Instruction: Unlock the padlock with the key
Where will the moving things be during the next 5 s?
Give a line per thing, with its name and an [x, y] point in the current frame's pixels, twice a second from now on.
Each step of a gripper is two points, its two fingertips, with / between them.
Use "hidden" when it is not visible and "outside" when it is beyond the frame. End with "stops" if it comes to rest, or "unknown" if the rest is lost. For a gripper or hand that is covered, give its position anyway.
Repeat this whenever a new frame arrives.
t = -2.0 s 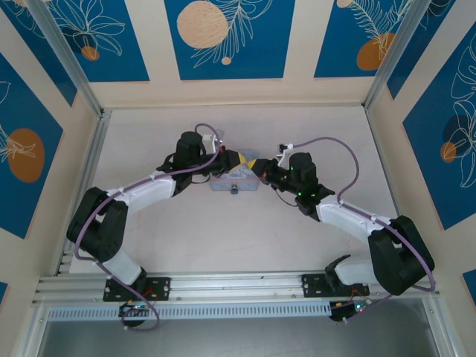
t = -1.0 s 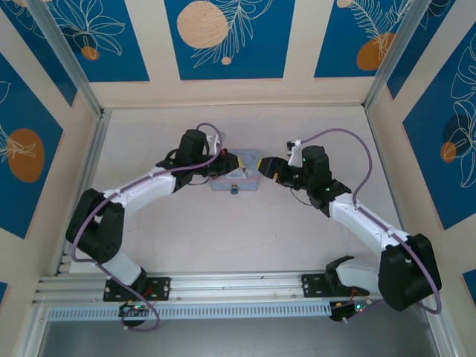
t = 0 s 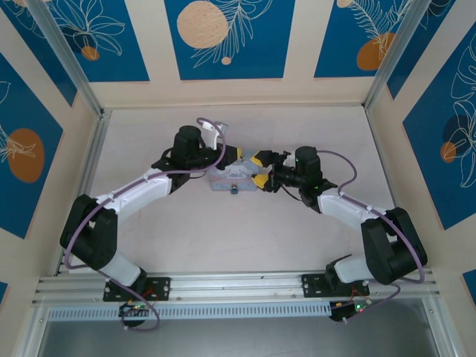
small metal keys on a ring: [242, 158] [242, 158] [246, 156] [247, 162] [253, 158] stops
robot's left gripper: [241, 152]/[241, 152] [240, 152]/[241, 152] [245, 151]/[245, 151] [245, 157]/[245, 157] [251, 154]/[251, 154] [253, 155]/[253, 155] [253, 155]/[253, 155] [252, 155]/[252, 155] [242, 159]/[251, 152] [240, 165]/[248, 153] [244, 166]/[251, 156]
robot's right gripper: [251, 159]/[252, 175] [249, 159]/[250, 175] [253, 159]/[264, 163] [263, 159]/[271, 163] [257, 152]/[259, 157] [255, 153]/[256, 156] [253, 157]/[254, 160] [254, 160]/[254, 160] [256, 164]/[256, 164] [258, 167]/[259, 167] [254, 165]/[254, 165]

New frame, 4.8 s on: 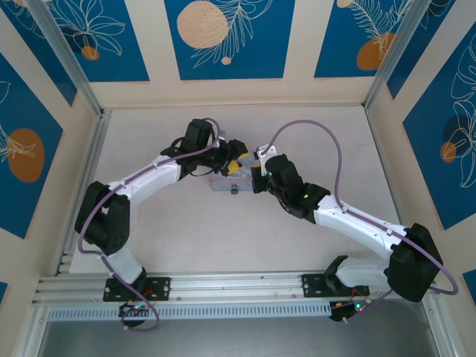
small metal keys on a ring: [254, 161] [252, 161] [251, 162] [251, 163] [250, 161] [248, 159] [243, 153] [239, 146] [238, 145] stops
robot's left gripper: [242, 166]/[250, 155] [248, 166]/[253, 159] [251, 163]/[253, 160] [252, 163]/[253, 161] [253, 162]/[253, 162] [250, 156]/[250, 156] [242, 146]/[242, 146] [236, 138]/[236, 138] stops
robot's right gripper: [255, 167]/[256, 166] [253, 165]/[254, 165] [252, 166]/[253, 166] [252, 166]/[253, 166] [251, 166]/[261, 163] [281, 155]/[287, 161] [263, 149]/[264, 157] [249, 139]/[249, 146] [243, 140]/[242, 145] [237, 143]/[237, 147] [236, 142]/[236, 145]

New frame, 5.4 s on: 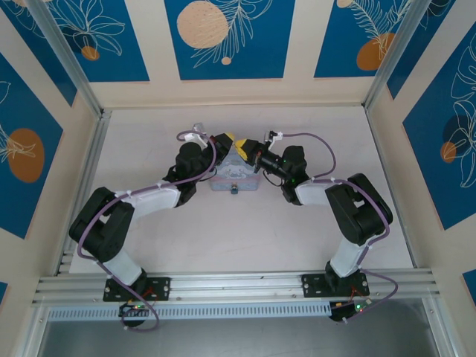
small metal keys on a ring: [234, 144] [237, 145] [248, 155] [258, 183] [260, 167] [254, 155] [249, 158] stops
small blue padlock: [234, 190] [234, 190] [234, 190] [234, 190] [234, 190] [234, 190] [234, 188] [236, 185] [238, 185] [241, 184] [243, 184]
light blue tin box: [234, 170] [234, 170] [234, 170] [234, 170] [234, 170] [234, 170] [236, 168] [238, 165] [240, 164] stops
robot's left gripper: [233, 137]/[233, 137] [227, 144]/[233, 136] [230, 145]/[239, 139] [222, 175]/[235, 171] [218, 196]/[236, 197] [224, 194]/[242, 199] [227, 191]/[244, 196] [234, 186]/[251, 192] [242, 188]/[257, 193] [241, 185]/[257, 187] [243, 183]/[257, 182]
robot's right gripper: [236, 143]/[236, 144] [240, 144]/[240, 144] [251, 155]/[251, 155] [263, 182]/[263, 183] [265, 166]/[265, 166] [258, 155]/[258, 155] [253, 157]/[253, 158] stops

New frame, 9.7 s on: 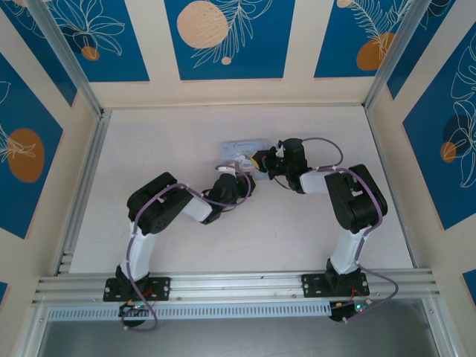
small metal keys on a ring: [248, 157] [257, 158] [263, 199] [266, 196] [265, 191] [261, 183] [257, 178] [254, 176] stops
small blue padlock: hidden hidden [249, 181] [251, 181] [251, 177] [250, 173] stops
robot's left gripper: [252, 181]/[253, 180] [246, 184]/[247, 184] [248, 182]/[249, 181] [250, 181]/[251, 180] [250, 177]/[251, 176] [249, 171]/[250, 171] stops
robot's right gripper: [251, 157]/[251, 158] [260, 157]/[260, 158] [267, 196]/[267, 197] [270, 195]/[270, 196] [270, 191]/[270, 192] [265, 179]/[265, 180] [260, 179]/[260, 179] [259, 174]/[259, 174] stops

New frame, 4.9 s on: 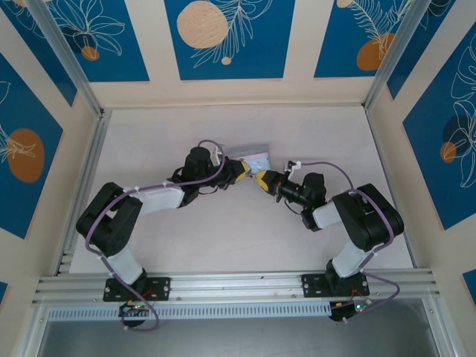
small metal keys on a ring: [252, 176] [253, 176] [253, 176] [252, 175] [252, 175] [251, 172] [250, 171] [249, 168] [245, 168] [244, 173] [244, 178]
light blue tin box: [246, 161] [246, 161] [246, 161] [245, 160] [244, 160] [243, 158] [243, 157] [241, 154] [236, 156] [236, 159] [238, 162]
robot's right gripper: [257, 174]/[257, 175] [258, 174]/[258, 174] [258, 173]/[258, 174] [256, 174]/[256, 174] [255, 175]/[255, 175] [255, 171]/[255, 171] [253, 170]/[253, 170] [251, 166]/[251, 166] [246, 166]/[246, 166] [245, 169]/[245, 172] [252, 172]/[253, 185]

